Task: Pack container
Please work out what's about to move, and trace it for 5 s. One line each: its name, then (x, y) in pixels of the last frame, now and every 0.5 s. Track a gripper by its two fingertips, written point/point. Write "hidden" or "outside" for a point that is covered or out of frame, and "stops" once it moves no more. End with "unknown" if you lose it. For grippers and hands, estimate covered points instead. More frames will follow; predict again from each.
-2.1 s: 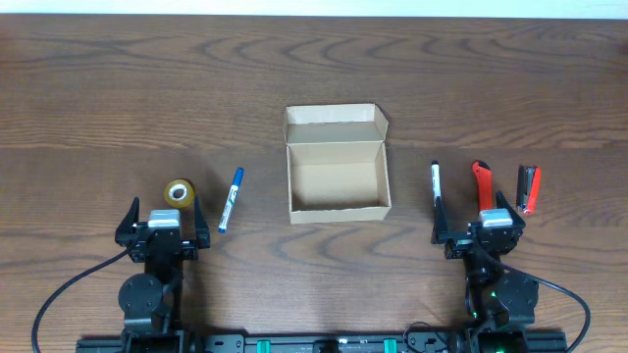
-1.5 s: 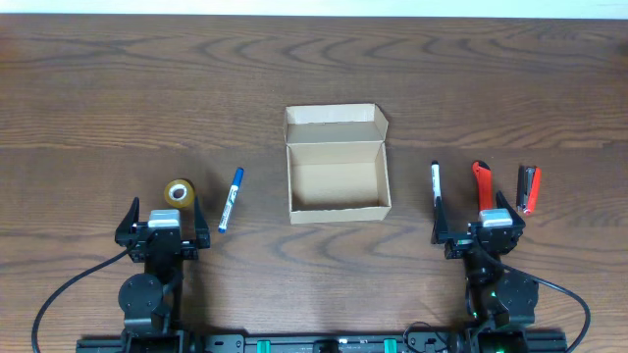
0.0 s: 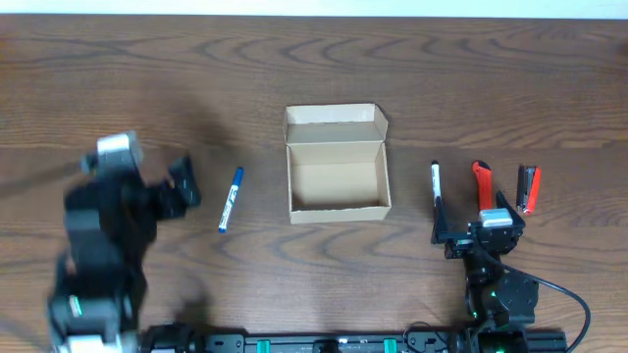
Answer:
blue-capped white marker: (231, 200) (231, 200) (231, 200) (231, 200) (231, 200) (231, 200) (234, 202) (237, 204) (255, 177) (306, 153) (344, 184)
robot's left gripper: (135, 159)/(190, 153) (176, 165)/(223, 162) (218, 171)/(258, 183) (214, 189)/(255, 201) (217, 190)/(257, 201) (218, 202)/(257, 212) (212, 203)/(248, 213) (230, 209)/(232, 209) (246, 186)/(248, 186) (323, 167)/(324, 169) (344, 183)/(343, 185)

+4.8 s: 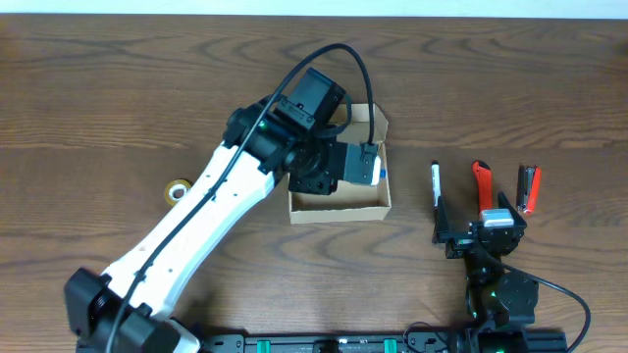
blue-capped white marker: (347, 180) (339, 188) (335, 189) stops
yellow tape roll: (179, 193) (179, 193) (179, 193) (179, 193) (179, 193) (179, 193) (179, 193) (182, 194) (182, 194) (184, 195) (201, 190)
robot's left gripper: (343, 175)/(343, 177) (340, 192)/(339, 193) (332, 183)/(331, 207) (323, 160)/(326, 191) (209, 109)/(243, 143) (130, 130)/(156, 130) (176, 197)/(200, 196) (180, 182)/(211, 182) (181, 182)/(212, 183) (188, 191)/(217, 191) (212, 194)/(213, 194)

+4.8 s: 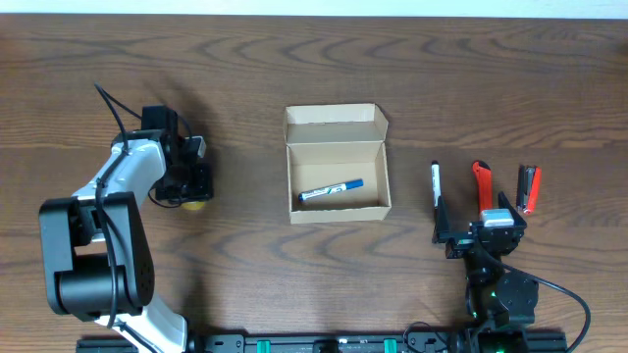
yellow tape roll: (193, 196) (217, 177) hidden hidden hidden hidden (322, 185) stops
robot's left gripper: (202, 194)/(212, 194) (224, 190)/(225, 191) (293, 137)/(294, 139) (335, 175)/(335, 177) (337, 197)/(337, 199) (332, 195)/(334, 217) (281, 87)/(310, 133) (124, 100)/(176, 105) (154, 144)/(197, 145) (158, 149)/(202, 151) (159, 154)/(203, 155)
robot's right gripper: (441, 198)/(496, 194) (441, 198)/(496, 194) (441, 198)/(496, 194) (441, 198)/(496, 194) (441, 198)/(496, 194) (441, 198)/(496, 194) (442, 198)/(496, 194) (481, 180)/(546, 181) (481, 176)/(547, 176) (448, 168)/(503, 169) (430, 193)/(477, 192)

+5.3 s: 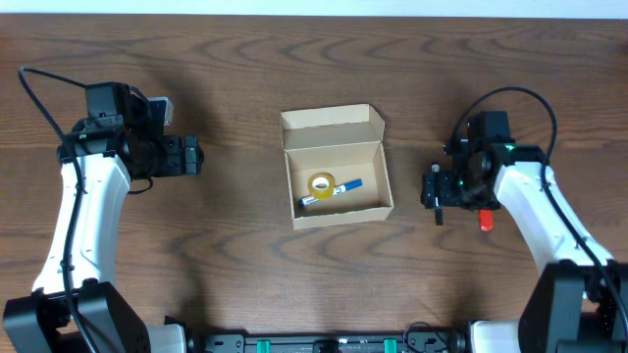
black-capped white marker: (437, 193) (437, 193) (437, 193) (440, 193) (445, 193) (436, 178) (413, 134) (390, 141) (366, 166) (345, 190) (341, 201)
robot's left gripper: (159, 154)/(203, 155) (174, 153)/(217, 157) (174, 156)/(217, 160) stops
robot's right gripper: (423, 198)/(466, 199) (421, 192)/(459, 194) (426, 192)/(463, 197) (435, 196)/(456, 199) (444, 197)/(445, 197) (440, 191)/(440, 191) (425, 136)/(425, 136) (347, 166)/(347, 166) (351, 181)/(351, 181) (343, 189)/(343, 189) (342, 197)/(339, 181)

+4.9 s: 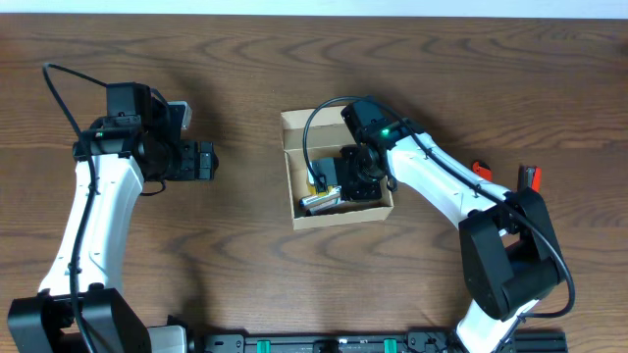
red utility knife: (484, 195) hidden (484, 195) (484, 195) (484, 195) (484, 195) (484, 195) (484, 195) (484, 195) (481, 194) (468, 140)
robot's right gripper: (342, 197)/(339, 181) (331, 163)/(338, 133) (474, 92)/(522, 95) (498, 135)/(545, 147) (470, 166)/(509, 172) (472, 178)/(507, 185) (465, 191)/(499, 197) (465, 192)/(500, 195) (469, 194)/(491, 196) (480, 193)/(482, 193) (468, 152)/(470, 153)

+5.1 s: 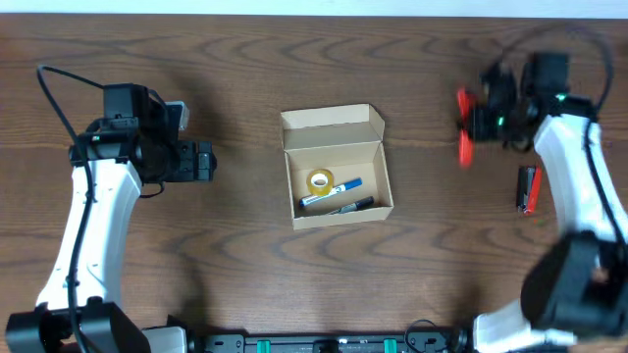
red utility knife: (465, 126) (365, 160) (348, 171) (341, 179) (337, 187) stops
robot's right gripper: (462, 115)/(465, 115) (359, 156)/(359, 152) (344, 166)/(343, 163) (336, 180)/(335, 177) (336, 191)/(333, 179) (328, 158)/(328, 145) (512, 81)/(554, 79) (569, 144)/(611, 165) (528, 165)/(564, 183) (516, 171)/(554, 187) (505, 183)/(541, 198)

